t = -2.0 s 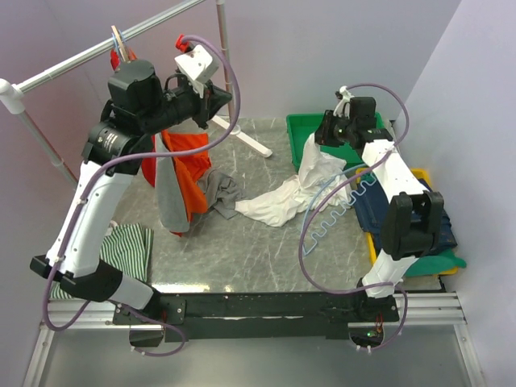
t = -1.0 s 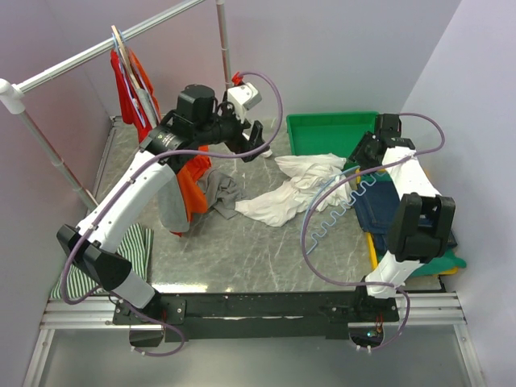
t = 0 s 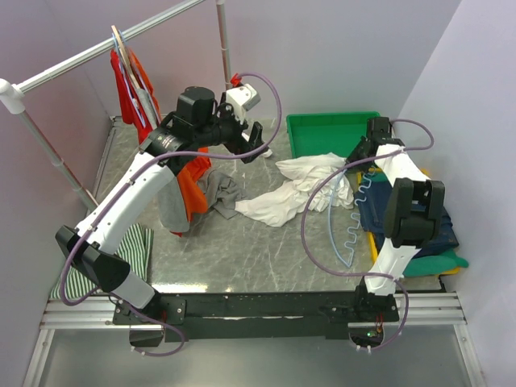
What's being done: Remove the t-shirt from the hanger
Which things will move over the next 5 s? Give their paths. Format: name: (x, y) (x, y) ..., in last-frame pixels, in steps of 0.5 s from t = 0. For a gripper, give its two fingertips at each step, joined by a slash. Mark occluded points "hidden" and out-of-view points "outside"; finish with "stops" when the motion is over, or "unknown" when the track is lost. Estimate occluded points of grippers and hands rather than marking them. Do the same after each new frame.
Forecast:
blue wavy plastic hanger: (347, 204) (343, 166) (305, 145) (283, 149) (277, 127) (272, 105) (260, 106) (240, 101) (229, 91) (225, 89) (222, 89)
robot's left gripper: (248, 128)/(267, 148) (245, 120)/(265, 141) (254, 116)/(272, 140) (266, 122)/(281, 146) (268, 129)/(285, 149) (276, 126)/(276, 126) (275, 133)/(276, 133) (264, 110)/(264, 110) (243, 72)/(243, 72) (243, 73)/(243, 73) (232, 71)/(232, 70)
robot's right gripper: (349, 168)/(349, 168) (332, 135)/(332, 135) (298, 125)/(298, 125) (279, 121)/(279, 121) (273, 123)/(273, 123) (266, 104)/(266, 104) (273, 112)/(281, 109) (302, 117)/(314, 114) (274, 152)/(284, 144) (252, 139)/(261, 131) (251, 125)/(253, 123)

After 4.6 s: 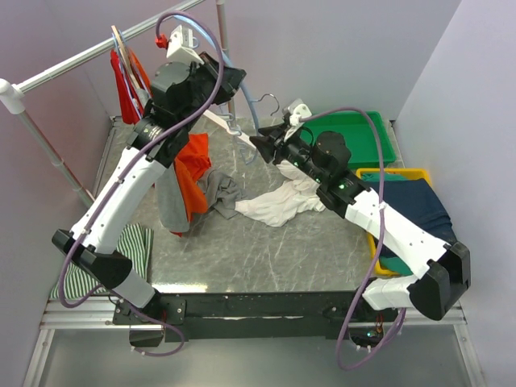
blue wavy plastic hanger: (224, 89) (221, 89) (218, 89) (243, 87) (269, 85) (277, 117) (282, 156) (270, 175) (269, 178) (271, 171) (247, 122)
robot's left gripper: (243, 72)/(243, 72) (231, 70)/(231, 70) (236, 74)/(236, 74) (240, 76)/(240, 76) (257, 101)/(275, 108) (244, 82)/(266, 112) (242, 99)/(260, 133) (245, 119)/(258, 153) (249, 151)/(252, 175) (248, 158)/(248, 160) (227, 115)/(228, 117)
robot's right gripper: (250, 137)/(259, 129) (249, 125)/(255, 120) (254, 121)/(265, 115) (254, 122)/(254, 122) (294, 114)/(296, 113) (306, 120)/(308, 118) (310, 158)/(311, 156) (313, 177)/(314, 174) (311, 178)/(312, 175) (309, 172)/(314, 160) (312, 136)/(341, 108)

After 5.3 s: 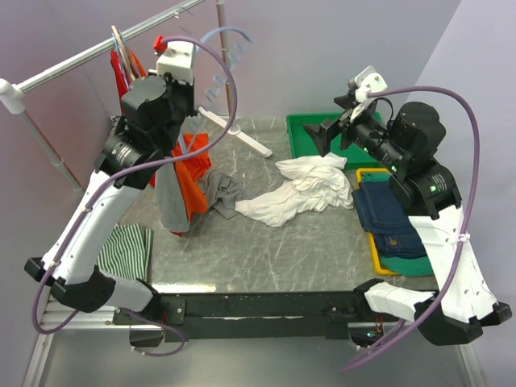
blue wavy plastic hanger: (206, 77) (190, 66) (181, 70) (171, 74) (171, 77) (170, 81) (169, 82) (169, 82) (169, 82) (173, 82) (174, 81)
robot's left gripper: (185, 80)/(187, 81) (174, 70)/(176, 70) (156, 84)/(158, 83) (172, 74)/(174, 73) (165, 70)/(167, 70) (161, 80)/(196, 79) (127, 84)/(169, 72) (110, 141)/(148, 129) (114, 128)/(143, 119) (116, 118)/(135, 111) (102, 117)/(130, 106)
robot's right gripper: (304, 124)/(334, 99) (299, 122)/(327, 98) (289, 121)/(315, 97) (288, 120)/(314, 95) (287, 112)/(313, 86) (280, 106)/(306, 84) (267, 125)/(292, 110) (241, 160)/(267, 148) (246, 175)/(272, 162) (244, 178)/(269, 164) (242, 173)/(269, 162)

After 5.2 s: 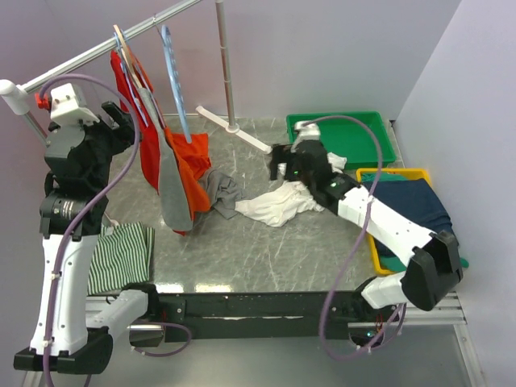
white t-shirt: (300, 190) (300, 191) (300, 192) (304, 169) (330, 113) (317, 135) (319, 139) (325, 137) stops
blue wire hanger: (129, 85) (129, 85) (129, 85) (129, 85) (129, 85) (129, 85) (129, 85) (129, 84) (128, 84) (127, 83) (112, 89)
robot's left gripper: (99, 126)/(131, 115) (105, 129)/(138, 119) (109, 131)/(141, 121) (109, 131)/(142, 121) (111, 129)/(144, 119) (111, 129)/(144, 119) (110, 129)/(144, 119) (108, 124)/(141, 113) (113, 119)/(140, 107) (128, 115)/(141, 109) (121, 103)/(121, 103)
robot's right gripper: (270, 165)/(296, 163) (281, 188)/(305, 185) (293, 199)/(302, 198) (301, 185)/(301, 185) (335, 100)/(336, 100) (315, 125)/(317, 125) (322, 126)/(325, 127) (307, 134)/(328, 138) (294, 103)/(322, 106) (290, 121)/(317, 122) (291, 126)/(317, 126)

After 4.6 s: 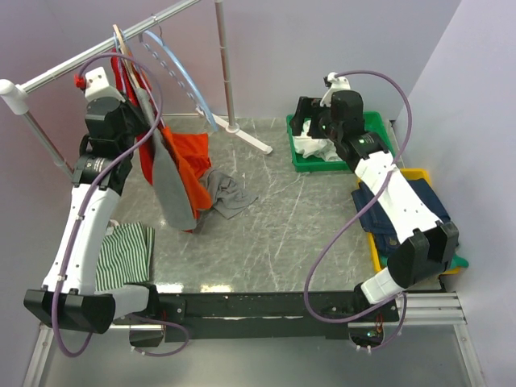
blue wavy plastic hanger: (181, 78) (180, 77) (179, 77) (180, 77) (180, 77) (182, 76) (186, 75) (194, 71) stops
red t-shirt: (149, 140) (142, 147) (135, 154) (146, 177) (157, 194) (166, 200) (167, 181) (169, 178) (163, 198) (161, 207) (160, 209)
blue wire hanger: (123, 81) (111, 90) (98, 100) (126, 139) (153, 159) (169, 159) (159, 109) (163, 98) (149, 123) (142, 136) (141, 140)
grey t-shirt: (164, 157) (164, 158) (164, 160) (169, 159) (168, 151) (170, 142) (179, 133) (194, 132) (186, 153) (183, 162) (185, 163)
wooden hanger: (130, 66) (131, 68) (132, 70) (134, 73) (136, 74) (140, 70) (149, 58) (161, 56) (150, 76) (145, 88) (145, 92)
orange t-shirt: (177, 149) (177, 151) (177, 153) (180, 154) (182, 150) (186, 143) (195, 132) (204, 122) (198, 124) stops
second blue wire hanger: (137, 71) (138, 72) (139, 72) (142, 74) (143, 74) (149, 71) (163, 61) (179, 52) stops
robot's left gripper: (131, 113)/(137, 110) (118, 99)/(118, 99) (114, 122)/(114, 122) (145, 171)/(145, 171) (178, 193)/(178, 193) (181, 196)/(181, 196) (167, 133)/(167, 133) (182, 116)/(182, 116) (157, 147)/(157, 147) (150, 148)/(150, 148) (148, 153)/(148, 153)
robot's right gripper: (291, 122)/(317, 123) (290, 128)/(317, 127) (286, 143)/(313, 140) (284, 154)/(312, 147) (294, 157)/(322, 150) (295, 160)/(324, 154) (288, 163)/(316, 152) (294, 157)/(324, 147) (279, 158)/(307, 145) (241, 148)/(268, 125) (189, 134)/(209, 103)

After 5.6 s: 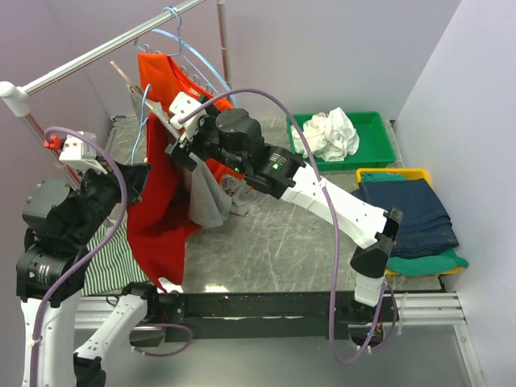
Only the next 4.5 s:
red t-shirt: (160, 211) (160, 212) (159, 213) (158, 216) (156, 213) (156, 212) (158, 214) (162, 216) (166, 218) (175, 215)
blue wire hanger: (139, 145) (139, 147) (137, 148) (130, 154) (124, 158) (120, 163) (125, 165) (138, 167) (160, 172) (184, 186)
grey t-shirt: (187, 164) (187, 164) (188, 163) (184, 159) (188, 154) (189, 128) (179, 126) (173, 129) (172, 131) (176, 131)
wooden hanger: (145, 98) (145, 98) (145, 97) (141, 103) (152, 93) (164, 47) (152, 53) (147, 63) (148, 66) (150, 68)
robot's left gripper: (149, 164)/(149, 164) (150, 167)/(150, 167) (149, 167)/(149, 167) (142, 173)/(142, 173) (135, 177)/(135, 177) (131, 182)/(131, 182) (134, 183)/(134, 183) (146, 185)/(146, 185) (161, 189)/(161, 189) (188, 209)/(188, 209)
robot's right gripper: (172, 146)/(192, 115) (165, 139)/(182, 113) (173, 142)/(181, 130) (182, 131)/(182, 130) (194, 127)/(195, 127) (210, 90)/(211, 89) (185, 89)/(186, 88) (182, 99)/(189, 94) (225, 134)/(254, 116) (271, 149)/(303, 134)

